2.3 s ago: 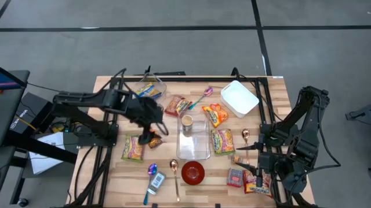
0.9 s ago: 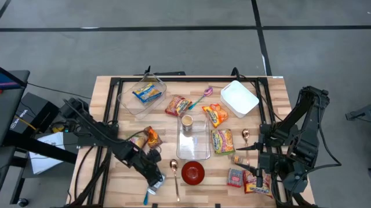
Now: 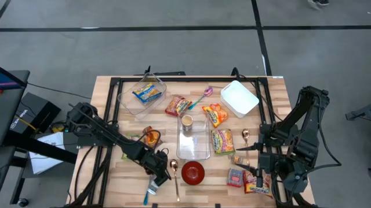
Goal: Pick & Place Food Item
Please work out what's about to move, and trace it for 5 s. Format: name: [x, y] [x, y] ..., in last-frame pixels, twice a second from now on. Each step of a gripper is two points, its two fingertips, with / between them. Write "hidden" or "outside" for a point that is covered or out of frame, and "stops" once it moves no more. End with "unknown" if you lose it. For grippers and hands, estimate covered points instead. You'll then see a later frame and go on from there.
clear spice bottle with white cap: [156, 183] [155, 181] [154, 181] [156, 174] [160, 165] [175, 146] [190, 140] [195, 139] [195, 138] [196, 133] [195, 128]
robot's left gripper: [156, 173]/[162, 182] [154, 176]/[160, 184] [158, 174]/[162, 179] [159, 171]/[162, 177] [161, 157]/[164, 163] [174, 135]/[176, 141] [192, 128]/[191, 133] [197, 127]/[195, 132] [196, 132]/[194, 137] [197, 125]/[194, 130] [196, 121]/[193, 126]
robot's right gripper: [235, 163]/[236, 150] [235, 164]/[236, 151] [235, 164]/[236, 151] [235, 164]/[236, 151] [235, 164]/[236, 151] [231, 157]/[231, 147] [222, 141]/[222, 140] [213, 153]/[212, 152] [206, 151]/[204, 152] [200, 156]/[198, 162] [198, 153]/[197, 159]

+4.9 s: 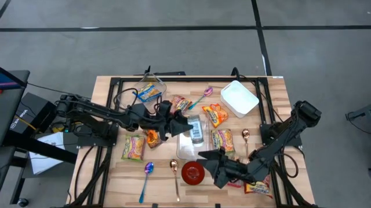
clear spice bottle with white cap: [196, 130] [193, 122] [187, 120] [182, 123] [182, 126] [183, 129] [185, 129] [186, 128] [186, 128] [194, 124] [203, 120]
robot's left gripper: [196, 122]/[193, 127] [192, 114]/[189, 121] [184, 112]/[179, 121] [178, 116]/[172, 127] [177, 118]/[172, 130] [178, 120]/[171, 132] [181, 122]/[175, 133] [184, 120]/[177, 130] [185, 120]/[178, 130] [187, 117]/[178, 130] [187, 110]/[183, 125]
robot's right gripper: [198, 154]/[196, 160] [200, 145]/[201, 149] [208, 132]/[215, 131] [201, 136]/[210, 131] [195, 141]/[205, 137] [192, 139]/[203, 135] [190, 142]/[200, 138] [188, 142]/[197, 139] [189, 141]/[196, 139] [190, 137]/[197, 135] [201, 134]/[210, 130]

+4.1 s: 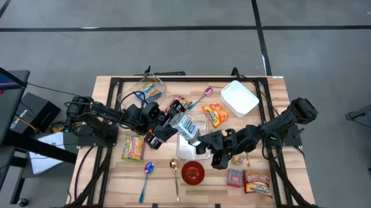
clear spice bottle with white cap: [186, 128] [196, 123] [205, 119] [214, 114] [205, 129] [199, 142] [201, 139] [200, 133] [199, 131] [198, 128] [198, 126]
robot's left gripper: [185, 120]/[178, 130] [187, 117]/[179, 131] [183, 112]/[179, 126] [155, 113]/[150, 128] [153, 114]/[147, 129] [140, 108]/[135, 124] [147, 113]/[142, 128] [155, 117]/[150, 132] [154, 122]/[148, 137] stops
robot's right gripper: [189, 141]/[196, 138] [191, 137]/[199, 135] [203, 130]/[211, 126] [215, 127]/[221, 119] [210, 140]/[214, 130] [202, 149]/[202, 139] [203, 142]/[202, 133] [199, 136]/[199, 128] [198, 133]/[198, 125] [197, 131]/[197, 124] [197, 129]/[197, 122]

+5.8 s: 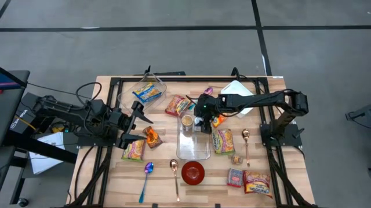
robot's left gripper: [153, 124]/[148, 138] [154, 123]/[148, 138] [154, 123]/[148, 138] [154, 123]/[148, 138] [151, 119]/[147, 134] [148, 116]/[145, 132] [150, 144]/[141, 158] [160, 151]/[152, 164] [155, 149]/[148, 162] [151, 148]/[145, 161] [149, 148]/[144, 161]
robot's right gripper: [196, 125]/[197, 118] [196, 125]/[196, 119] [196, 126]/[196, 117] [193, 123]/[193, 113] [200, 130]/[199, 119] [209, 141]/[206, 129] [224, 144]/[224, 133] [242, 160]/[244, 149] [252, 186]/[256, 175] [248, 190]/[252, 179] [255, 196]/[260, 184]

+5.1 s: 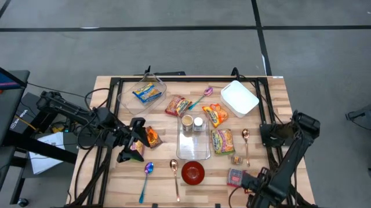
red and yellow ramen packet: [257, 183] [257, 183] [257, 183] [257, 183] [256, 183] [256, 183] [256, 183] [253, 183] [239, 178] [225, 169] [209, 157]
robot's left gripper: [149, 148]/[144, 161] [149, 148]/[144, 161] [149, 148]/[144, 161] [150, 148]/[144, 161] [150, 148]/[144, 161] [150, 148]/[144, 161] [150, 148]/[144, 161] [150, 148]/[144, 161] [154, 150]/[148, 162] [165, 153]/[159, 163] [174, 152]/[170, 162]
robot's right gripper: [255, 196]/[260, 185] [260, 194]/[264, 183] [256, 191]/[260, 179] [254, 192]/[258, 180] [254, 192]/[256, 184] [255, 191]/[256, 184] [257, 187]/[257, 187] [259, 182]/[259, 182] [245, 175]/[245, 175] [229, 168]/[229, 168] [216, 154]/[216, 154]

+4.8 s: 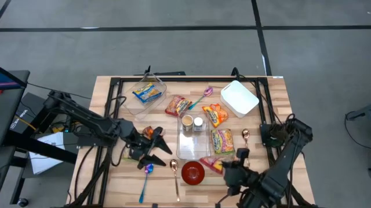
red and yellow ramen packet: [216, 164] [199, 146] [166, 129] [162, 132] [166, 132] [176, 128] [175, 130] [174, 131] [174, 131] [175, 129] [177, 121]
robot's left gripper: [172, 154]/[167, 165] [173, 146]/[170, 157] [160, 123]/[161, 134] [142, 106]/[148, 116] [144, 109]/[149, 120] [147, 126]/[148, 139] [173, 137]/[175, 150] [176, 125]/[180, 137] [177, 129]/[179, 134] [178, 131]/[178, 133] [175, 123]/[176, 124]
robot's right gripper: [221, 161]/[221, 161] [205, 141]/[205, 141] [175, 128]/[175, 128] [171, 122]/[171, 122] [166, 126]/[166, 126] [180, 123]/[180, 123] [179, 123]/[179, 123] [180, 126]/[180, 126] [180, 126]/[180, 126] [180, 130]/[180, 129] [190, 128]/[189, 113]

